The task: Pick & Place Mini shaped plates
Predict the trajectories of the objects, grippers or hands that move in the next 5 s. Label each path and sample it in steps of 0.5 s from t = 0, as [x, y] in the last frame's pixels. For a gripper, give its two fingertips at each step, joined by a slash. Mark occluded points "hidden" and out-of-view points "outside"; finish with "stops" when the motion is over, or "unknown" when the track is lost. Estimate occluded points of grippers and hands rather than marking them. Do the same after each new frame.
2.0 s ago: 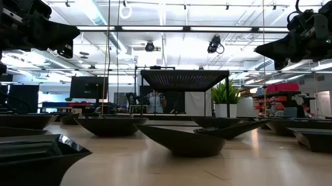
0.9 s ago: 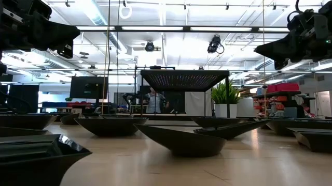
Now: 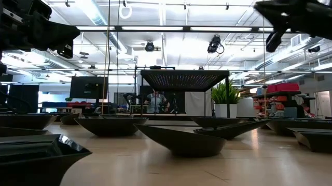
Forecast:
small black square dish: [217, 123] [217, 123] [217, 123] [218, 123] [219, 123] [220, 123] [199, 99] [153, 35] hidden hidden hidden
robot's right gripper: [252, 7]/[250, 10] [194, 13]/[194, 16] [202, 72]/[204, 76] [198, 118]/[201, 116] [200, 120]/[202, 118] [207, 126]/[208, 124] [199, 115]/[199, 115] outside [155, 55]/[155, 55] [163, 76]/[163, 76] [165, 80]/[165, 79]

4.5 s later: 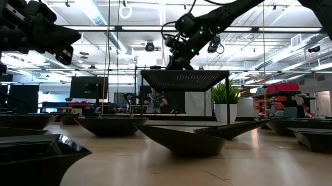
black teardrop dish: [231, 130] [231, 130] [231, 130] [231, 130] [231, 130] [231, 130] [231, 130] [231, 130] [231, 130] [229, 130] [205, 60]
robot's right gripper: [163, 76]/[163, 75] [165, 80]/[165, 79] [162, 63]/[163, 61] [148, 4]/[149, 6] [209, 8]/[207, 22] [213, 74]/[220, 88] [217, 31]/[220, 56] [228, 92]/[222, 97] [228, 138]/[219, 132] [220, 134]/[220, 133] [199, 32]/[198, 32]

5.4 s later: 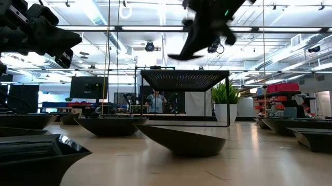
robot's right gripper: [182, 60]/[182, 60] [185, 72]/[185, 72] [186, 78]/[186, 77] [186, 65]/[186, 64] [183, 75]/[184, 75] [195, 77]/[195, 77] [185, 76]/[185, 76] [192, 81]/[192, 81] [187, 75]/[187, 75] [189, 78]/[189, 78] [191, 83]/[191, 83]

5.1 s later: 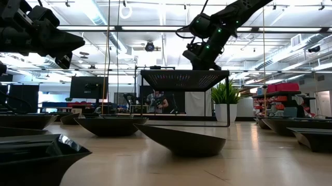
black rectangular mini plate: hidden hidden hidden hidden hidden hidden hidden hidden [309, 79] [239, 36] [175, 42]
robot's left gripper: [83, 44]/[82, 41] [83, 44]/[82, 41] [83, 44]/[82, 41] [81, 42]/[79, 39] outside outside [60, 8]/[59, 7] [60, 8]/[59, 7] [60, 8]/[59, 7] [61, 10]/[60, 9] [62, 13]/[61, 12]
robot's right gripper: [192, 84]/[192, 84] [198, 85]/[198, 85] [194, 82]/[195, 82] [176, 30]/[178, 33] outside [308, 49]/[309, 50] [307, 115]/[318, 116] [310, 131]/[315, 130] [314, 109]/[314, 109] [213, 6]/[213, 7] [172, 47]/[172, 47]

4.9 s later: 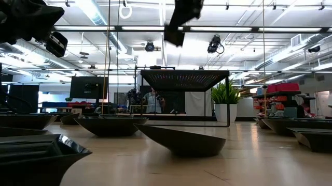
black rectangular mini plate: [174, 36] [179, 66] hidden hidden hidden hidden hidden hidden hidden hidden hidden
glossy black flared dish: [23, 122] [23, 122] [23, 122] [23, 122] [23, 122] [23, 122] [23, 122] [23, 122] [23, 122] [23, 120] [35, 107]
robot's left gripper: [62, 13]/[61, 12] [62, 17]/[61, 16] [61, 17]/[60, 16] [61, 17]/[60, 16] [61, 17]/[60, 16] [54, 6]/[54, 6] [53, 33]/[52, 33] outside [0, 112]/outside outside outside
robot's right gripper: [170, 33]/[170, 33] [177, 64]/[177, 64] [182, 73]/[182, 73] [181, 75]/[182, 74] [174, 52]/[176, 52] outside [148, 10]/[150, 16] [149, 13]/[151, 17] [150, 15]/[152, 20] stops

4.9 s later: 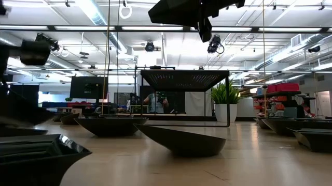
glossy black flared dish: [22, 113] [86, 82] [150, 50] [165, 63] [169, 69] hidden hidden hidden hidden hidden hidden
robot's left gripper: outside [93, 1]/[93, 1] [163, 31]/[163, 31] [166, 66]/[166, 66] [171, 69]/[171, 69] [169, 72]/[170, 72] [169, 75]/[170, 75] [169, 75]/[170, 75] [167, 74]/[169, 75] [161, 64]/[163, 65] [179, 75]/[179, 75]
robot's right gripper: [150, 16]/[152, 20] [152, 19]/[153, 23] [158, 22]/[159, 26] [162, 18]/[163, 23] [162, 14]/[164, 19] [162, 14]/[164, 19] stops

